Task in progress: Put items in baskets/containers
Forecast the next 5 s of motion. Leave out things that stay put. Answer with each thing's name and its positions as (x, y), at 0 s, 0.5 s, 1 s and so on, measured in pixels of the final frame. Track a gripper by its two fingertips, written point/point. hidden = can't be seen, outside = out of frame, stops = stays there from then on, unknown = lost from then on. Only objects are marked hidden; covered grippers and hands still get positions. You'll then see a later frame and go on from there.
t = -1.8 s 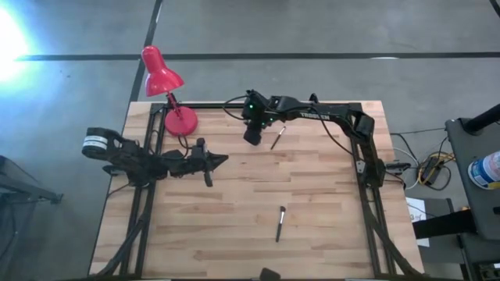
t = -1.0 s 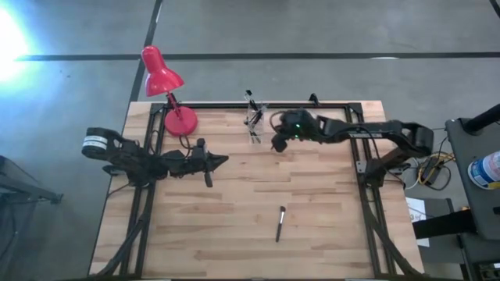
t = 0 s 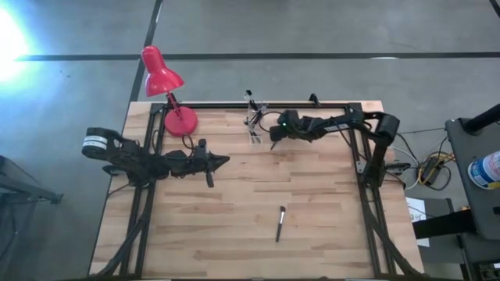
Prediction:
thin black makeup brush: (278, 137) (281, 139) (287, 142) (275, 133) (263, 124) (252, 121) (249, 123) (250, 125) (251, 126) stops
robot's right gripper: (281, 130)/(286, 129) (278, 129)/(281, 128) (278, 131)/(278, 131) (278, 129)/(278, 129) (261, 119)/(261, 119) (247, 114)/(247, 114) (245, 117)/(245, 117) (246, 121)/(247, 120) (249, 121)/(250, 119) (265, 146)/(265, 146) (281, 187)/(281, 187)

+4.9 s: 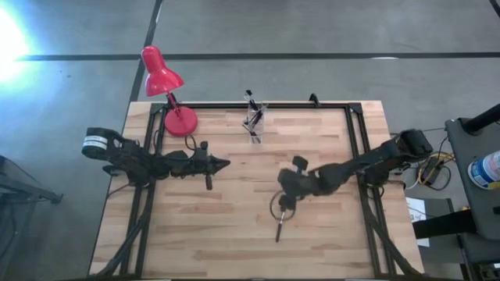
robot's left gripper: (230, 162)/(230, 162) (236, 176)/(236, 176) (239, 179)/(239, 179) (239, 179)/(239, 179) stops
robot's right gripper: (279, 178)/(279, 178) (286, 209)/(286, 204) (284, 211)/(284, 205) (283, 211)/(283, 211) (292, 215)/(291, 211) (292, 217)/(291, 209) (288, 215)/(288, 213) (284, 213)/(284, 213) (286, 219)/(284, 212) stops

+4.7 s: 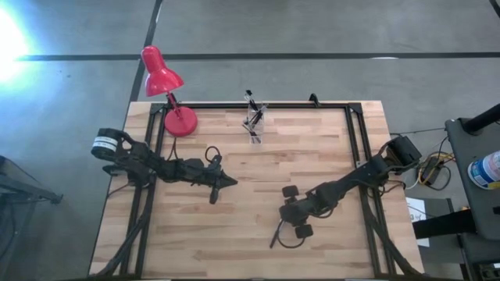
black and silver makeup brush: (278, 232) (278, 232) (271, 222) (264, 212) (256, 203) (250, 197) (250, 194) (250, 180) (251, 147) (255, 129) (255, 126)
robot's left gripper: (238, 183)/(238, 183) (238, 183)/(238, 183) (238, 183)/(238, 183) (242, 196)/(242, 196) (247, 196)/(246, 200) (250, 194)/(249, 198) (252, 193)/(252, 198) (253, 181)/(253, 183) (249, 136)/(250, 137) (258, 121)/(259, 122) (254, 117)/(255, 118)
robot's right gripper: (286, 220)/(284, 213) (286, 220)/(284, 215) (286, 218)/(285, 215) (274, 206)/(274, 206) (262, 194)/(262, 194) (256, 192)/(256, 192) (254, 190)/(254, 190) (256, 187)/(256, 186) (270, 177)/(271, 174) (274, 175)/(274, 175) (275, 176)/(275, 176)

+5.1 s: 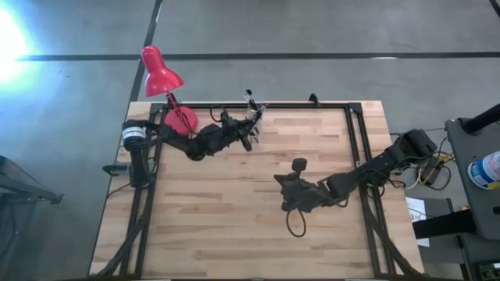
robot's left gripper: (254, 118)/(255, 120) (250, 116)/(253, 118) (250, 116)/(253, 118) (246, 147)/(246, 147) (254, 137)/(254, 137) (247, 124)/(247, 124) (248, 120)/(248, 120) (237, 130)/(237, 130) (226, 142)/(226, 142) (218, 140)/(218, 140) (208, 140)/(208, 140)
robot's right gripper: (275, 176)/(275, 176) (275, 176)/(275, 176) (275, 176)/(275, 176) (267, 175)/(268, 175) (266, 173)/(266, 172) (267, 173)/(267, 173) (267, 173)/(267, 173) (266, 174)/(266, 173) (280, 155)/(280, 155) (305, 136)/(305, 136) (311, 133)/(311, 133)

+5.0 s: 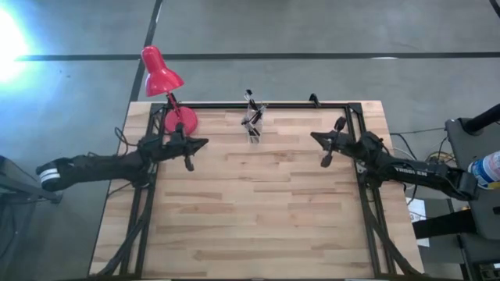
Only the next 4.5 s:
robot's left gripper: (208, 140)/(208, 140) (202, 137)/(202, 137) (195, 143)/(195, 143) (196, 149)/(196, 149) stops
robot's right gripper: (311, 133)/(311, 133) (314, 137)/(314, 137) (322, 138)/(322, 138) (320, 142)/(320, 142) stops

